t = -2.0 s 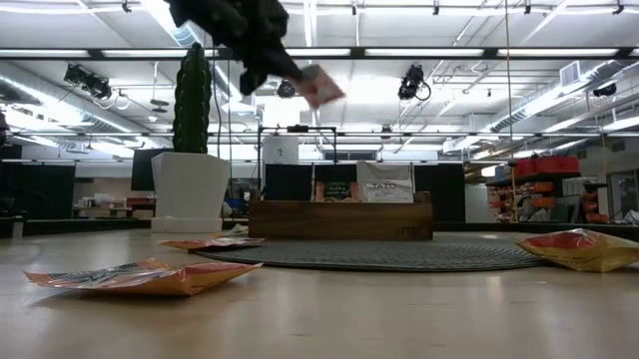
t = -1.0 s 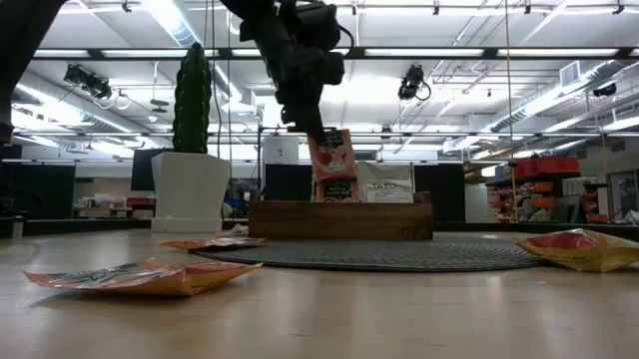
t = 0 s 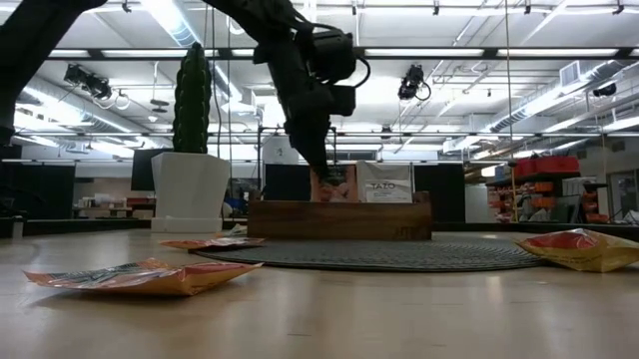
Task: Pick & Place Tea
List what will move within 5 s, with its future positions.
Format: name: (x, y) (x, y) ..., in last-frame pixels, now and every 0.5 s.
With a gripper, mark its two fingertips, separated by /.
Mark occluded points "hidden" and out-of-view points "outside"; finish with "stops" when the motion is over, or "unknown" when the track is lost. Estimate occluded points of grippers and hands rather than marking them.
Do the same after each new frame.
orange peach tea packet: (334, 189) (333, 201) (332, 211) (332, 213) (332, 213) (332, 213) (332, 213) (332, 213) hidden hidden hidden
robot's left gripper: (325, 176)/(325, 176) (325, 185)/(325, 184) (320, 185)/(324, 181) (330, 127)/(336, 118) (339, 40)/(342, 29) (279, 6)/outside outside outside (230, 7)/outside stops
robot's right gripper: outside outside outside outside outside outside (311, 14)/(311, 15) (327, 132)/(330, 137) (276, 147)/(303, 186) (232, 186)/(266, 219) (242, 197)/(279, 226)

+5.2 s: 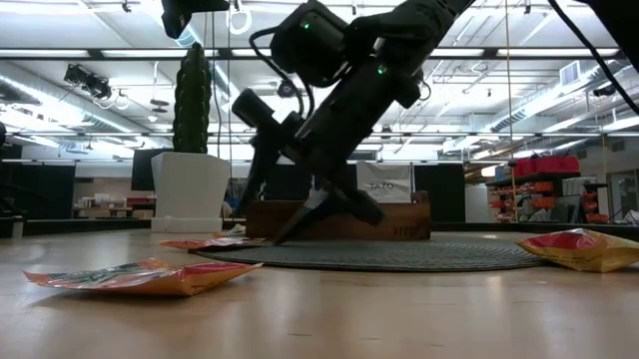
orange peach tea packet: (213, 243) (197, 243) (188, 243) (181, 240) (206, 201) (245, 135) (271, 103) (292, 95) (303, 89) (302, 86) (309, 85)
robot's left gripper: (230, 8)/outside (230, 9)/outside (230, 9)/outside (230, 9)/outside (230, 9)/outside (230, 8)/outside (240, 19)/outside (271, 54)/(262, 23) (287, 87)/(280, 59) (289, 74)/(285, 64) (297, 75)/(297, 75)
robot's right gripper: (239, 212)/(277, 241) (221, 208)/(255, 238) (223, 210)/(249, 233) (233, 218)/(234, 219) (233, 162)/(233, 163) (273, 97)/(273, 97) (309, 55)/(309, 55) (317, 53)/(317, 53) (317, 54)/(317, 54) (316, 54)/(316, 54) (328, 41)/(332, 50)

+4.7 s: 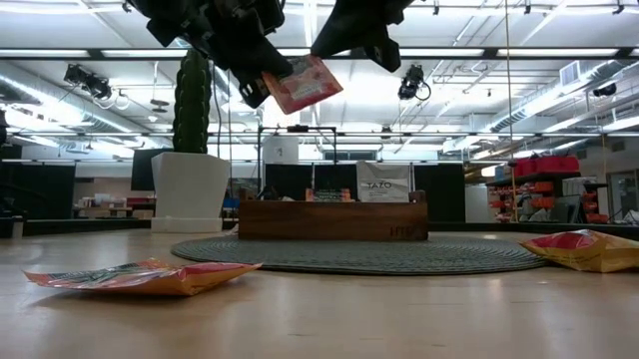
orange peach tea packet: (302, 84) (315, 86) (313, 124) (324, 151) (328, 182) (326, 201) (325, 209) stops
robot's left gripper: (289, 73)/(289, 72) (302, 76)/(302, 76) (307, 110)/(307, 110) (317, 138)/(317, 138) (324, 167)/(324, 167) (320, 184)/(320, 184) (320, 187)/(321, 184) (322, 147)/(327, 139) (317, 85)/(320, 75) (290, 52)/(291, 41) (286, 1)/outside
robot's right gripper: (316, 53)/(316, 53) (339, 37)/(348, 53) (367, 22)/(381, 34) (380, 36)/(394, 46) (385, 41)/(401, 49) (388, 43)/(403, 50) (389, 43)/(404, 50) (389, 43)/(405, 50) (393, 67)/(409, 74) (403, 81)/(416, 92) (405, 62)/(416, 79)

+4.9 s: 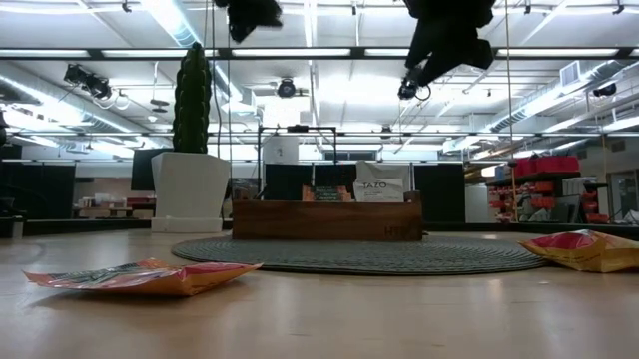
robot's left gripper: (284, 21)/(282, 8) (251, 13)/outside (232, 17)/(227, 1) (209, 4)/outside outside outside outside (162, 4)/outside (163, 33)/(145, 9) (114, 155)/(109, 128) (94, 236)/(105, 192)
robot's right gripper: (411, 68)/(421, 85) (387, 35)/(399, 58) (351, 28)/(367, 60) (312, 17)/(334, 64) (278, 80)/(320, 133) (260, 176)/(311, 229) (238, 169)/(280, 219) (203, 69)/(232, 107) (373, 5)/(374, 6) outside outside

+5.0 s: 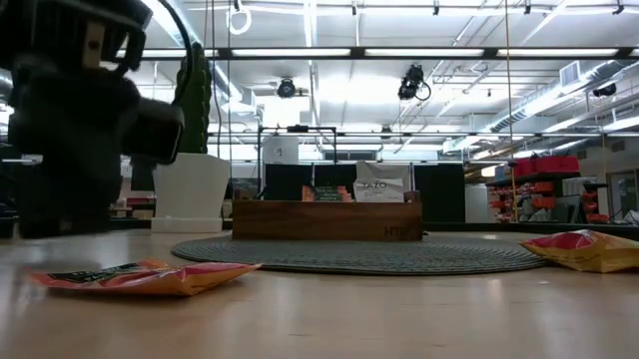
orange peach tea packet: (150, 277) (150, 277) (172, 290) (174, 291) (176, 291) (176, 291) (176, 291) (174, 286) (201, 280) (219, 273) (230, 268)
robot's left gripper: (94, 236)/(105, 192) (111, 269)/(129, 210) (145, 282)/(161, 232) (175, 259)/(175, 257) (104, 190)/(98, 178) (151, 166)/(62, 111) (200, 209)/(126, 196) (131, 268)/outside (155, 294)/(91, 306) (157, 285)/(156, 285) (211, 179)/(203, 176)
robot's right gripper: outside outside outside outside outside outside/(464, 1) (464, 2)/(465, 5) (466, 10)/(468, 12) (471, 24)/(473, 26) (469, 23)/(471, 26) (464, 25)/(466, 28)

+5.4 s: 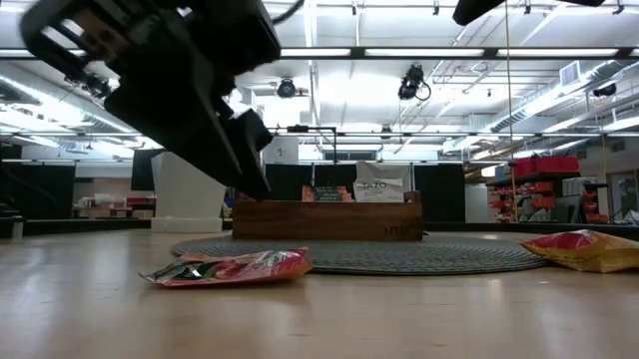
orange peach tea packet: (230, 268) (230, 268) (237, 266) (263, 244) (328, 163) (379, 82) (400, 14) (390, 3) (373, 1) hidden hidden
robot's left gripper: (254, 198)/(222, 179) (268, 203)/(224, 188) (245, 273)/(206, 274) (221, 281)/(219, 281) (288, 195)/(288, 195) (370, 75)/(370, 75) (380, 20)/(380, 20) outside outside outside outside
robot's right gripper: (459, 21)/(462, 23) (456, 22)/(458, 25) (452, 21)/(454, 24) (452, 21)/(454, 24) (435, 13)/(437, 16) outside outside/(454, 5) outside/(431, 10) outside outside outside

